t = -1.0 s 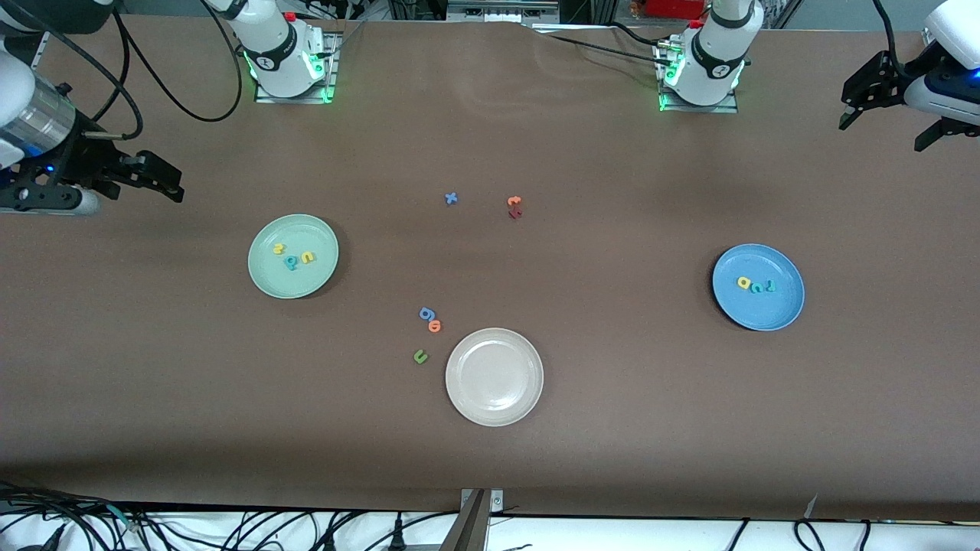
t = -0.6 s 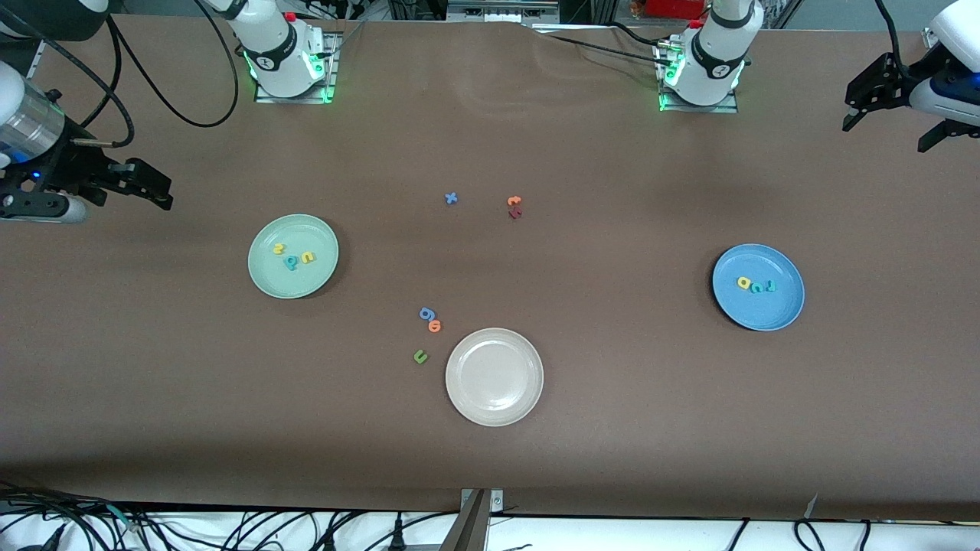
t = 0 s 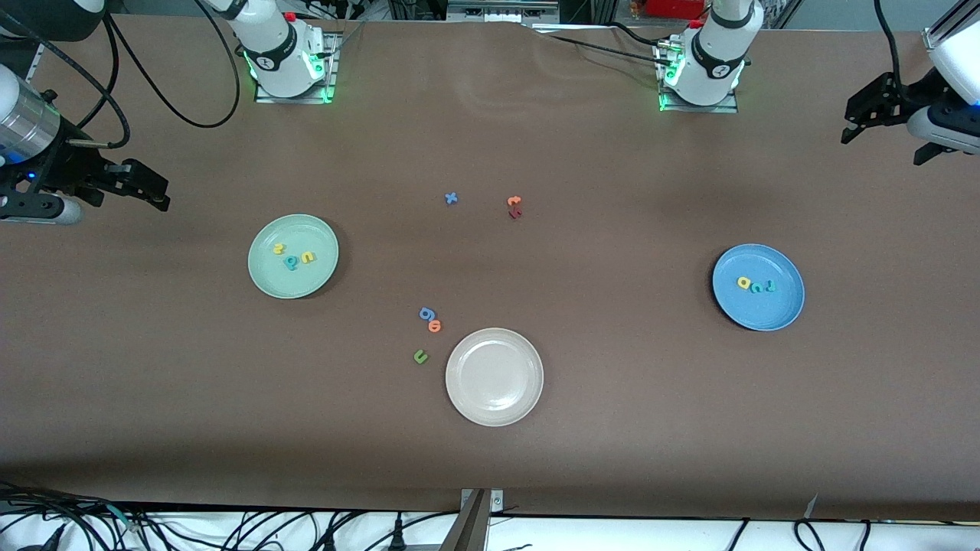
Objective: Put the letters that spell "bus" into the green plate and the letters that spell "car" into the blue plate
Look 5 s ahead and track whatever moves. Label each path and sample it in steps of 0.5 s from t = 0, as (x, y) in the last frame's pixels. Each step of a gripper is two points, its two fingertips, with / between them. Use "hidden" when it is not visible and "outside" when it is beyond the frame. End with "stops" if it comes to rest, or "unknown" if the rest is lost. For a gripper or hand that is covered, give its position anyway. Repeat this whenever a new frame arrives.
robot's right gripper: (104, 201)/(164, 205) (102, 201)/(162, 206) (94, 201)/(154, 206) (80, 200)/(140, 207) (78, 200)/(138, 207) (78, 200)/(138, 208) (78, 200)/(138, 208) (78, 200)/(138, 208) (83, 200)/(142, 207) (98, 207)/(156, 212) (99, 208)/(157, 212)

